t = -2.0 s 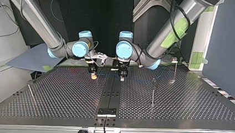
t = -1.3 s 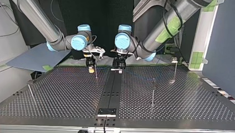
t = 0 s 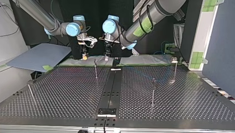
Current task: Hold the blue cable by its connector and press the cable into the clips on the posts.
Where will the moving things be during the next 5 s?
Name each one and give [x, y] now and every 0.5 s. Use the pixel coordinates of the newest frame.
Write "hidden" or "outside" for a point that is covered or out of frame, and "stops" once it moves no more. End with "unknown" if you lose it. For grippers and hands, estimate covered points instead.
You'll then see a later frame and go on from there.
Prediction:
blue cable: [138, 71] [137, 65] [137, 65] [137, 66] [137, 68] [135, 69] [134, 71] [133, 72] [133, 73] [132, 75] [131, 77]
robot's left gripper: [107, 60] [108, 57] [110, 53] [105, 56] [104, 57] [103, 58] [102, 61] [101, 65] [102, 66] [102, 68] [103, 73]
robot's right gripper: [86, 56] [83, 58] [86, 58] [86, 56] [84, 58] [81, 60] [77, 62] [76, 63] [76, 64] [75, 67] [73, 68]

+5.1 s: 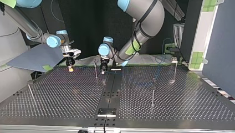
robot's left gripper: [103, 73] [104, 72] [105, 70] [101, 69] [100, 65] [101, 61] [96, 59] [96, 57] [96, 57] [97, 55] [95, 55]

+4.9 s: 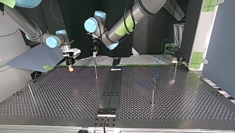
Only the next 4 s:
robot's left gripper: [95, 55] [96, 53] [99, 49] [102, 47] [107, 45] [112, 39] [114, 37] stops
robot's right gripper: [73, 68] [72, 67] [72, 67] [68, 67] [60, 70] [57, 72] stops

